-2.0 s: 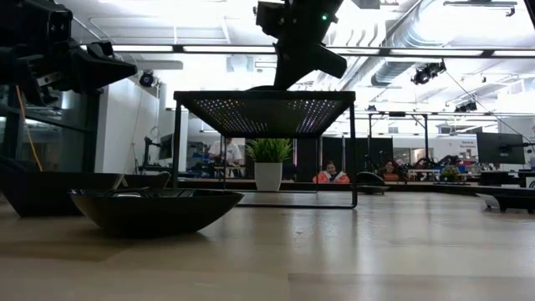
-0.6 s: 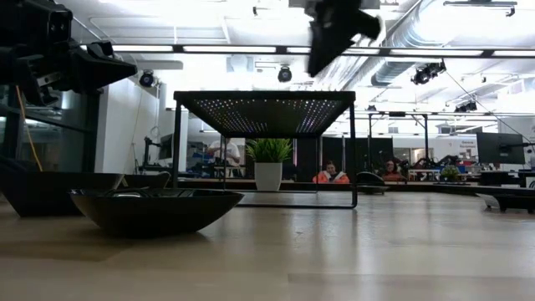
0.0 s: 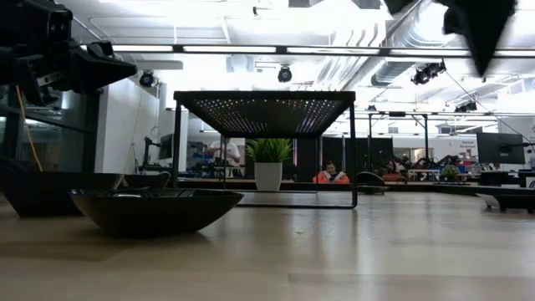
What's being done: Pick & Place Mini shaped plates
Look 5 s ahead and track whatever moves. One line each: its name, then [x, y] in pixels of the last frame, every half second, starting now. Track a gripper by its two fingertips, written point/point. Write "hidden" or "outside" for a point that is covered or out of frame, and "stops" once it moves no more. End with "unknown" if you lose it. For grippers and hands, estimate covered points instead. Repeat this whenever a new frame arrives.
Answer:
robot's right gripper: [487, 74]/[485, 78] outside outside outside outside outside outside outside outside outside outside

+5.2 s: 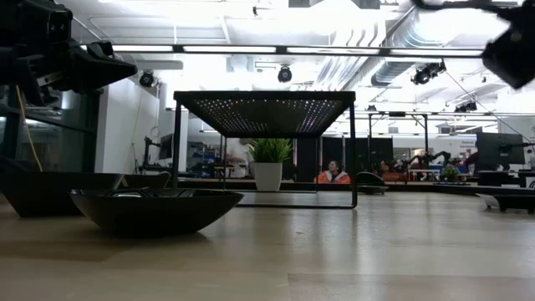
black leaf-shaped mini plate: hidden hidden [499, 73] [374, 50] [328, 63] [281, 77] [260, 88] [257, 95] hidden hidden hidden
robot's right gripper: outside outside outside [395, 37]/[395, 37] [325, 56]/[325, 56] [284, 76]/[284, 76] [272, 90]/[271, 90] [279, 97]/[279, 97] [281, 98]/[278, 96] [282, 97]/[277, 93] [281, 91]/[276, 86]

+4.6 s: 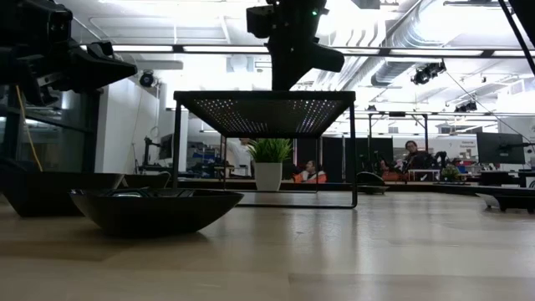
robot's right gripper: [282, 95]/[276, 91] [281, 90]/[277, 85] [282, 72]/[278, 68] [294, 54]/[287, 52] [294, 78]/[279, 75] [274, 131]/[269, 133] [261, 160]/[269, 172] [226, 168]/[243, 185] [222, 171]/[248, 193] [205, 190]/[234, 212] [213, 197]/[230, 209]

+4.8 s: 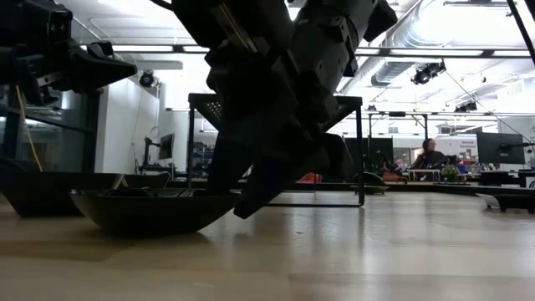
black leaf-shaped mini plate: [155, 211] [150, 210] [145, 209] [140, 208] [179, 112] [230, 34] [275, 13] [273, 39] [266, 60] [263, 83] [262, 94]
robot's right gripper: [210, 195]/[235, 212] [215, 199]/[229, 208] [213, 197]/[226, 207] [215, 198]/[215, 198] [223, 147]/[223, 147] [282, 34]/[282, 34] [298, 25]/[298, 25] [301, 53]/[301, 53] [279, 70]/[279, 70] [278, 92]/[278, 92] [283, 102]/[283, 102]

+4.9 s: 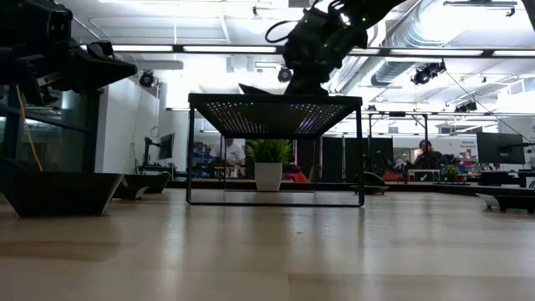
robot's right gripper: [282, 101]/[282, 101] [284, 104]/[284, 104] [287, 100]/[289, 105] [322, 61]/[323, 66] [365, 82]/[366, 83] [401, 132]/[400, 131] [388, 133]/[388, 131] [392, 168]/[388, 164] [393, 185]/[385, 177] [379, 192]/[371, 185] [380, 195]/[373, 189]

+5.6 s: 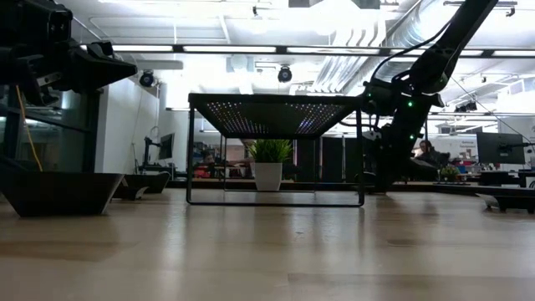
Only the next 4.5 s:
black rectangular mini plate: [371, 189] [375, 170] [380, 150] [373, 118] [352, 66] [326, 31] [288, 61] [280, 80] [280, 89] [281, 92]
robot's right gripper: [378, 192]/[378, 191] [381, 191]/[381, 191] [384, 163]/[384, 163] [388, 120]/[388, 120] [374, 81]/[374, 81] [334, 24]/[334, 24] [292, 61]/[292, 61] [281, 81]/[281, 81] [283, 87]/[283, 87] [284, 91]/[284, 91]

